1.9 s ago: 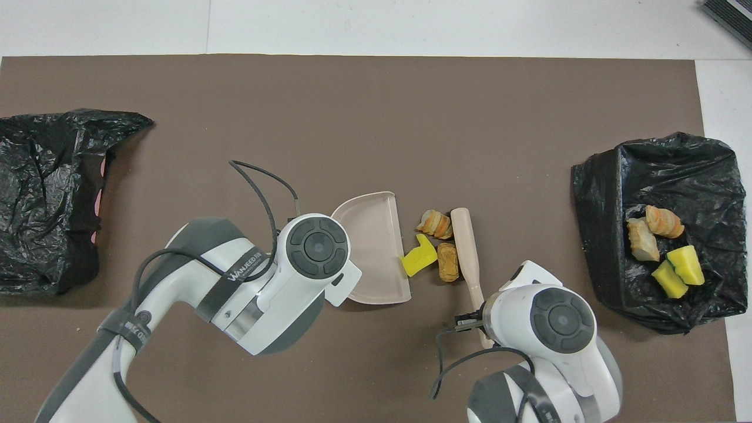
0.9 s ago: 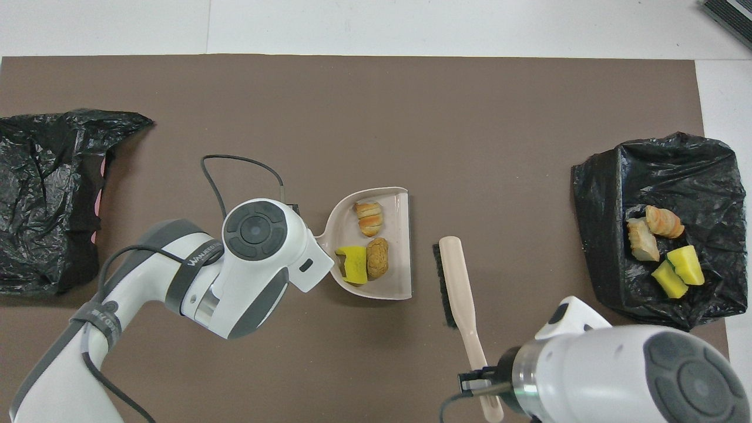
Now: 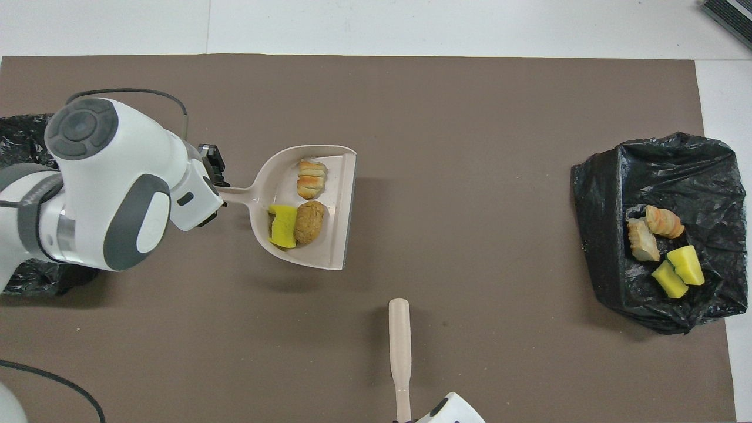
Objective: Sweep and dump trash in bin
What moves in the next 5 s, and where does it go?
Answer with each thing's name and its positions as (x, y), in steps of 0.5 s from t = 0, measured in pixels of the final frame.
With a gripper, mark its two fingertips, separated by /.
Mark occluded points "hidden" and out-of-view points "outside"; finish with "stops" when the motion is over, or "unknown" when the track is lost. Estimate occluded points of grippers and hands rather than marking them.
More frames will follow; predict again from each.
beige dustpan: (296, 206) (233, 192) (103, 200) (26, 196) (0, 177) (0, 174) hidden hidden hidden (14, 173) (147, 192)
beige hand brush: (401, 375) (384, 357) (377, 357) stops
striped croissant piece: (310, 179) (250, 165) (129, 172) (47, 168) (12, 150) (24, 151) (45, 157) (54, 160) (54, 160) hidden hidden
brown nugget: (309, 222) (247, 209) (120, 216) (41, 211) (10, 192) (26, 195) (35, 198) (39, 200) (39, 200) hidden hidden
yellow sponge piece: (283, 226) (220, 214) (92, 220) (11, 219) hidden hidden hidden (5, 186) (0, 188) hidden hidden
robot's left gripper: (193, 193)/(195, 177) (109, 188)/(112, 172) (14, 193)/(19, 176) outside outside outside outside outside outside outside (66, 220)/(61, 202)
robot's right gripper: (404, 416)/(390, 416) (388, 407)/(374, 408) (386, 405)/(372, 406) (394, 401)/(356, 405) (417, 334)/(371, 334) (456, 284)/(408, 280) (473, 271)/(423, 267) (525, 245)/(471, 243) (627, 225)/(570, 219) (740, 222)/(676, 214) outside/(702, 217)

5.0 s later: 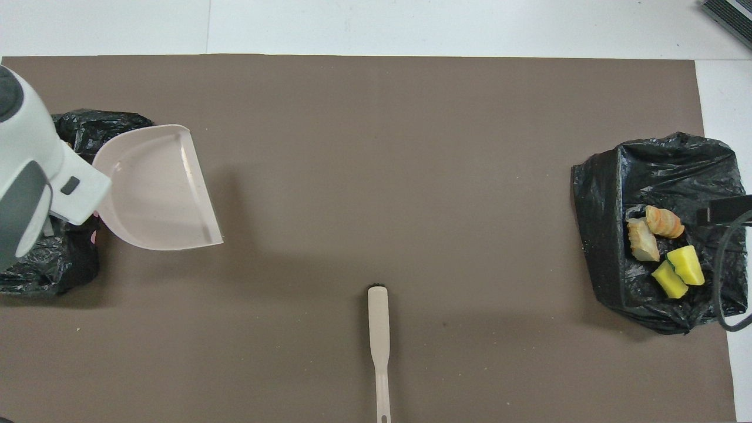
beige dustpan: (146, 192) (247, 196) (340, 196) (388, 203) (398, 214) stops
robot's left gripper: (64, 219)/(59, 201) (190, 247)/(178, 234) (309, 268)/(294, 260) (376, 265)/(361, 261) (395, 270)/(372, 266) (355, 227)/(308, 223) (270, 184)/(221, 184) (168, 164)/(115, 163) (95, 169)/(41, 166) (75, 180)/(13, 181) (35, 200)/outside
robot's right gripper: outside/(702, 217) outside/(701, 223) outside/(701, 224) outside/(698, 224) outside/(698, 225) outside/(697, 225) outside/(697, 225) outside/(698, 225) outside/(694, 226) stops

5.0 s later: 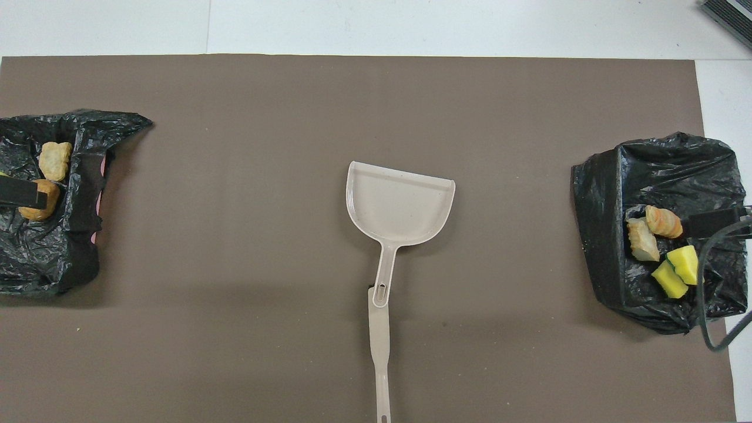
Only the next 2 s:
robot's left gripper: (36, 200)/outside (29, 208)/outside (37, 217)/outside stops

